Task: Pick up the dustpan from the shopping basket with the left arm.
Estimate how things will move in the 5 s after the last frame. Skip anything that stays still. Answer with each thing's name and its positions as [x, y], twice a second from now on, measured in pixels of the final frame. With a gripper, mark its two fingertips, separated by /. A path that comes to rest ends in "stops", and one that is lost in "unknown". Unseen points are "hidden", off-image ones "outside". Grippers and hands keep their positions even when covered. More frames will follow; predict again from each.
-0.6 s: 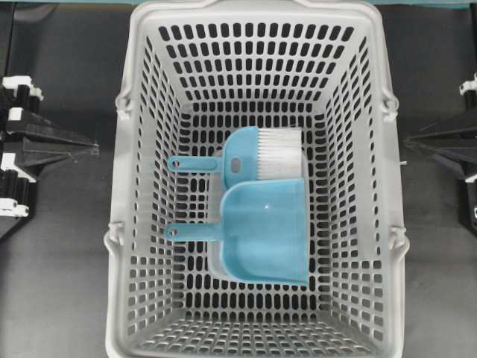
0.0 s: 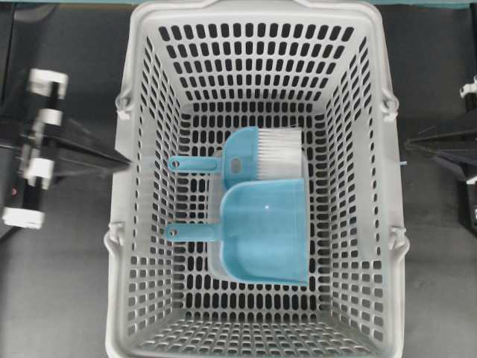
blue dustpan: [257, 231] [257, 231] [257, 231] [257, 231] [257, 231] [268, 211] [275, 194] [269, 185] [268, 187] [267, 191] [267, 193]
robot's left gripper: [137, 163]/[136, 169] [205, 196]/[204, 202] [211, 188]/[206, 248] [207, 208]/[206, 263] [204, 227]/[204, 247] [216, 219]/[216, 241] [213, 185]/[213, 211] [208, 180]/[207, 206] [209, 181]/[209, 207] [211, 181]/[211, 207] [213, 183]/[213, 208]
robot's right gripper: [425, 156]/[424, 144] [425, 161]/[425, 149] [427, 166]/[426, 154] [426, 170]/[425, 159] [425, 171]/[424, 160] [424, 173]/[423, 162] [431, 171]/[429, 160] stops

